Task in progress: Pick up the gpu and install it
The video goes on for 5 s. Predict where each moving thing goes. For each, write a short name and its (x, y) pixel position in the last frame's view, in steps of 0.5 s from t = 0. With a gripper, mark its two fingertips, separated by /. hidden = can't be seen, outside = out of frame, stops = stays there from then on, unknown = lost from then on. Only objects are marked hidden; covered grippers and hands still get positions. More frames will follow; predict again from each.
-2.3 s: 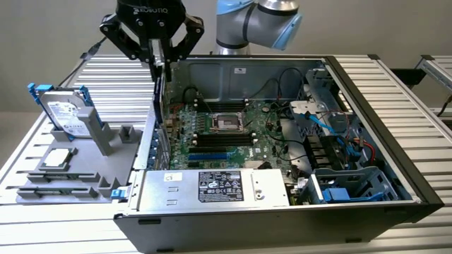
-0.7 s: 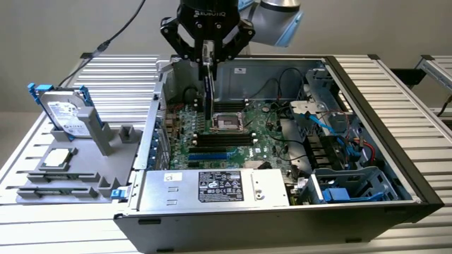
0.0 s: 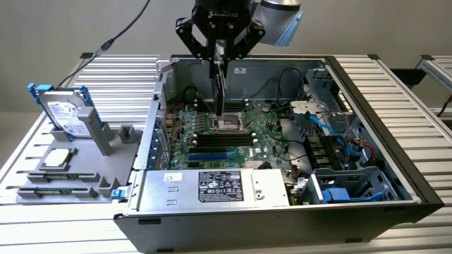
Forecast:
gripper: (222, 75)/(212, 75) (225, 75)/(215, 75) (225, 74)/(215, 75) (225, 74)/(215, 75) (225, 74)/(215, 75) (225, 75)/(215, 76) (224, 77)/(215, 78) (223, 79)/(215, 80) (223, 80)/(214, 82) (222, 82)/(214, 84) (221, 84)/(213, 86)

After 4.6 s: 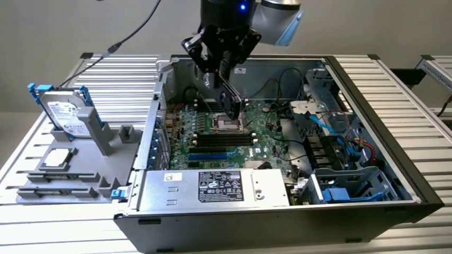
gripper: (221, 82)/(214, 85) (221, 84)/(213, 87) (220, 86)/(213, 89) (219, 87)/(213, 91) (218, 88)/(213, 93) (219, 89)/(213, 93) (223, 88)/(218, 92) stops

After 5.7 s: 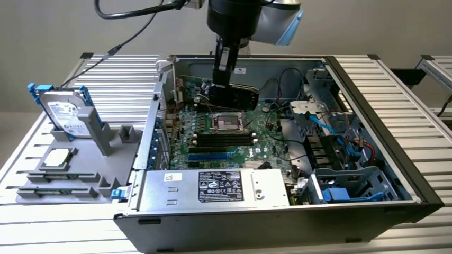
graphics card: (215, 93) (215, 94) (215, 95) (214, 98) (213, 101) (210, 113) (208, 117) (207, 121) (205, 124) stops
gripper: (221, 87)/(220, 93) (220, 87)/(220, 93) (220, 89)/(220, 95) (219, 92)/(220, 98) (216, 96)/(217, 102) (214, 108)/(215, 114) (214, 111)/(215, 118) (213, 115)/(213, 121) (210, 118)/(211, 124) stops

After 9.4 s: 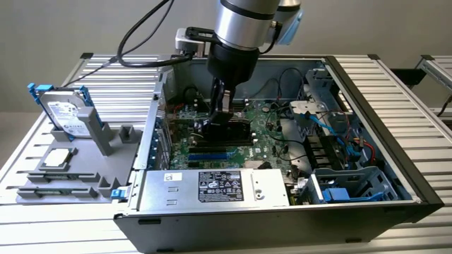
graphics card: (209, 131) (209, 133) (208, 135) (206, 135) (205, 137) (205, 138) stops
gripper: (212, 123)/(212, 129) (212, 126)/(212, 132) (212, 129)/(212, 135) (209, 129)/(209, 135) (209, 130)/(210, 136) (209, 132)/(210, 138) stops

